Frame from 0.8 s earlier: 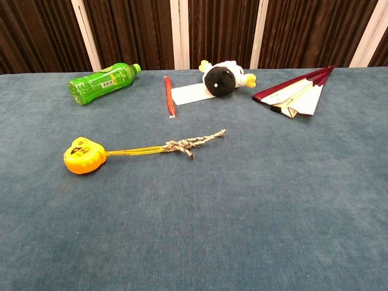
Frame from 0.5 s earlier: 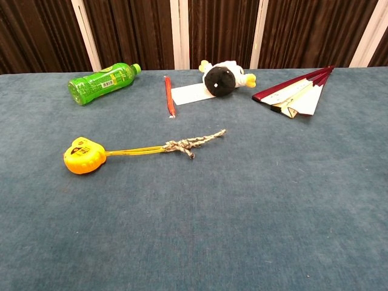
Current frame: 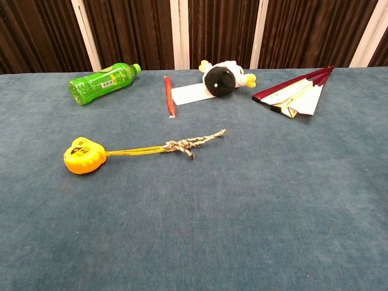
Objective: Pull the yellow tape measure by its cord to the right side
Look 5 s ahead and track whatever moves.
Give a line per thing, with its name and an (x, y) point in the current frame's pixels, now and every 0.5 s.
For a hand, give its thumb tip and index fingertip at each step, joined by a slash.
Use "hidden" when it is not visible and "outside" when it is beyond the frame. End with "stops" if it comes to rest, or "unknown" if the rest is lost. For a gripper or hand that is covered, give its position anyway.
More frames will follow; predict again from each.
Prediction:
yellow tape measure with cord: (85, 156) (85, 156) (85, 156) (85, 156) (85, 156) (85, 156) (85, 156) (85, 156) (86, 156) (103, 160) (136, 165)
five-fingered robot hand: outside outside (257, 136)/(244, 111) (227, 142)/(224, 131) (216, 139)/(214, 131) (213, 138)/(213, 133) (213, 139)/(214, 134) (212, 138)/(213, 134) (216, 132)/(218, 128) (237, 124)/(239, 119) (268, 116)/(270, 112)

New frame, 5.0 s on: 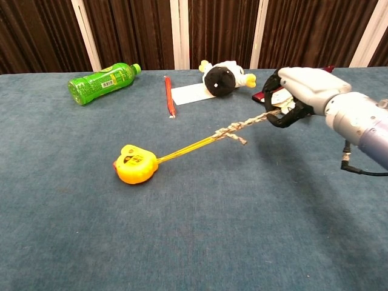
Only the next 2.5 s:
yellow tape measure with cord: (136, 165) (182, 168) (233, 166) (284, 159) (319, 150) (320, 150)
five-fingered robot hand: (268, 116)/(270, 112) (304, 104)/(306, 99) (344, 92)/(346, 87) (386, 75)/(387, 70) outside outside

